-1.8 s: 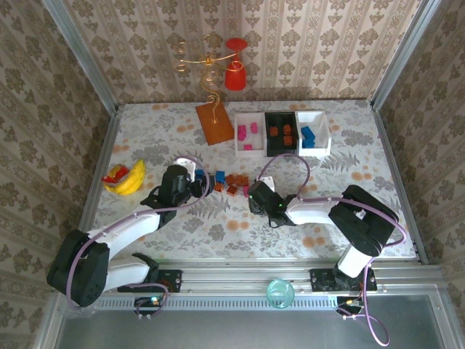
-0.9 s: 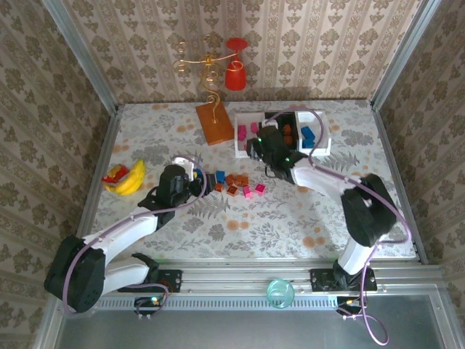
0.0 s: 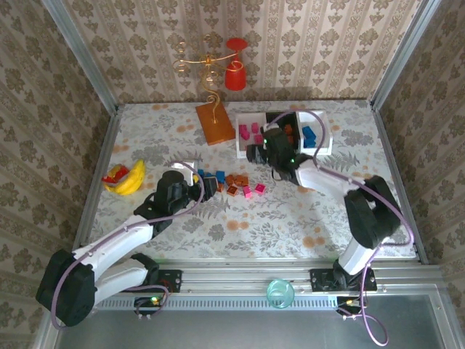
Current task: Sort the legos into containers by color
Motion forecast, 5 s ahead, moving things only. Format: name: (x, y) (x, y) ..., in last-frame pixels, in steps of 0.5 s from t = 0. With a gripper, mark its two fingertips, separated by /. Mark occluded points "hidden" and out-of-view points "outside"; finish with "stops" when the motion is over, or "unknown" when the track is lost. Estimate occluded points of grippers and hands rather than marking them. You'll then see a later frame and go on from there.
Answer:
pink lego brick: (259, 189) (259, 189) (259, 188) hidden hidden (245, 142) stops
robot's left gripper: (199, 175)/(215, 177) (207, 179)/(223, 182) (207, 178)/(222, 180) (205, 177)/(221, 180) (210, 178)/(225, 180) (205, 179)/(221, 181) (189, 184)/(206, 185) (188, 185)/(205, 186) (189, 186)/(205, 186) (191, 186)/(207, 187) (190, 191)/(206, 191)
robot's right gripper: (248, 148)/(264, 147) (258, 195)/(273, 190) (254, 187)/(265, 185) (254, 179)/(261, 177) (245, 130)/(254, 130) (248, 139)/(262, 138) (235, 191)/(250, 185) (240, 195)/(252, 190) (244, 188)/(250, 186) (246, 148)/(252, 147) (246, 135)/(261, 134)

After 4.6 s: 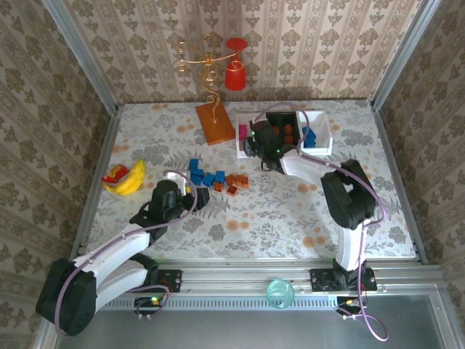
blue lego brick: (195, 179) (195, 179) (195, 179) (195, 179) (195, 179) hidden hidden hidden hidden (217, 162) (258, 148)
robot's left gripper: (191, 187)/(207, 187) (191, 191)/(207, 192) (195, 191)/(211, 191) (191, 186)/(208, 186) (183, 186)/(201, 183) (185, 182)/(201, 179) (186, 182)/(202, 179) (186, 180)/(200, 179) (188, 178)/(200, 178) (204, 168)/(216, 169) (259, 142)/(270, 146)
robot's right gripper: (245, 139)/(252, 139) (249, 138)/(265, 137) (292, 131)/(311, 135) (293, 127)/(310, 132) (285, 139)/(299, 144) (289, 138)/(304, 142) (289, 143)/(304, 147) (291, 143)/(306, 147) (291, 144)/(306, 148) (291, 149)/(306, 154) (310, 138)/(328, 144)

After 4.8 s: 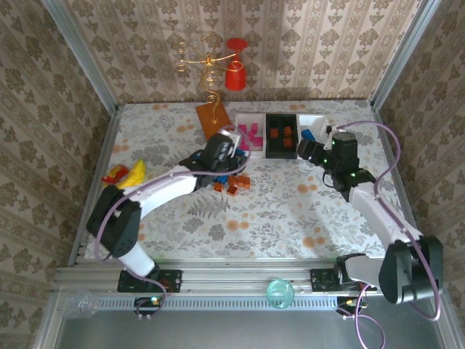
blue lego brick: (239, 153) (287, 141) (311, 134) (314, 132) stops
robot's left gripper: (233, 153)/(245, 156) (288, 139)/(298, 144) (308, 126)/(320, 132) (293, 133)/(309, 141) (208, 143)/(228, 147) (167, 174)/(186, 171) (166, 177)/(184, 175) stops
robot's right gripper: (301, 141)/(318, 146) (321, 142)/(340, 149) (336, 143)/(356, 152) (336, 146)/(355, 154) (269, 164)/(288, 162) (217, 171)/(233, 162) (216, 177)/(230, 167) (216, 178)/(228, 169) (214, 176)/(225, 167) (219, 173)/(230, 164) (219, 174)/(227, 166)

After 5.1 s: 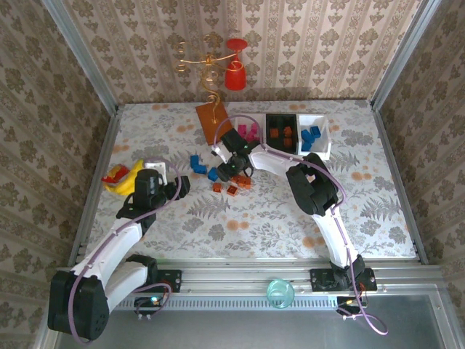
blue lego brick: hidden hidden (310, 137) (316, 141) (317, 145) (318, 147) (318, 147) hidden hidden (318, 147) (318, 148)
blue lego brick: (213, 174) (213, 174) (214, 174) (214, 174) hidden hidden hidden hidden hidden (312, 136) (311, 138)
robot's left gripper: (167, 179)/(185, 176) (173, 177)/(191, 175) (200, 175)/(218, 178) (198, 175)/(217, 178) (168, 173)/(188, 170) (163, 178)/(183, 175) (164, 181)/(183, 178) (171, 181)/(189, 178) (203, 177)/(221, 180) (205, 177)/(224, 180) (170, 174)/(189, 169)
robot's right gripper: (219, 173)/(227, 166) (233, 155)/(242, 149) (311, 124)/(322, 128) (311, 120)/(328, 126) (227, 157)/(244, 151) (200, 176)/(214, 165) (205, 177)/(214, 169) (227, 159)/(236, 155) (308, 130)/(317, 133) (306, 115)/(321, 122) (231, 152)/(248, 146)

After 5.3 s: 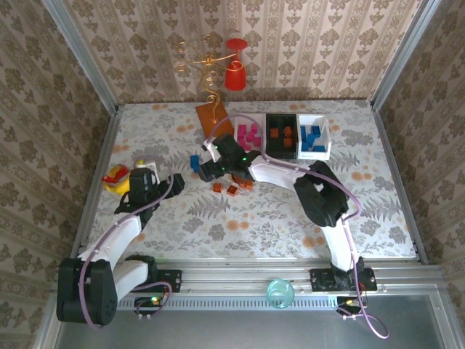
blue lego brick: (200, 169) hidden hidden (210, 170) (251, 154) (291, 139) hidden (309, 130) stops
orange lego brick: (217, 188) (217, 188) (217, 188) (217, 188) hidden hidden (217, 188) (217, 188) (224, 181) (237, 169) (251, 158)
robot's left gripper: (160, 182)/(179, 175) (152, 186)/(171, 179) (152, 187)/(171, 179) (161, 184)/(178, 177) (200, 174)/(218, 174) (206, 177)/(224, 178) (188, 171)/(209, 171) (181, 176)/(200, 173) (169, 185)/(188, 179) (162, 184)/(181, 178) (173, 182)/(191, 178)
robot's right gripper: (199, 169)/(214, 159) (191, 172)/(204, 163) (193, 172)/(199, 168) (211, 173)/(215, 170) (298, 132)/(303, 133) (306, 119)/(315, 122) (282, 123)/(299, 125) (229, 171)/(247, 162) (205, 192)/(219, 180) (210, 190)/(215, 185) (230, 166)/(235, 163)

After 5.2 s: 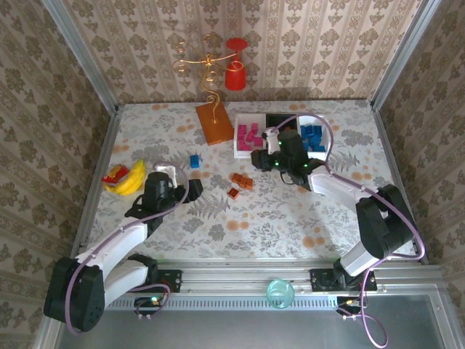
orange lego brick: (256, 153) (282, 140) (281, 139) (279, 137) hidden (281, 137) (281, 137) (281, 137) (281, 137) hidden hidden
robot's left gripper: (181, 182)/(199, 179) (195, 169)/(214, 170) (213, 156)/(232, 159) (216, 160)/(235, 165) (201, 160)/(220, 162) stops
robot's right gripper: (249, 154)/(254, 153) (279, 138)/(284, 139) (281, 126)/(285, 127) (278, 125)/(286, 128) (257, 148)/(271, 147) (238, 190)/(255, 180) (243, 185)/(253, 178) (249, 180)/(256, 177) (274, 149)/(281, 148) (272, 125)/(285, 127) (256, 155)/(274, 153)

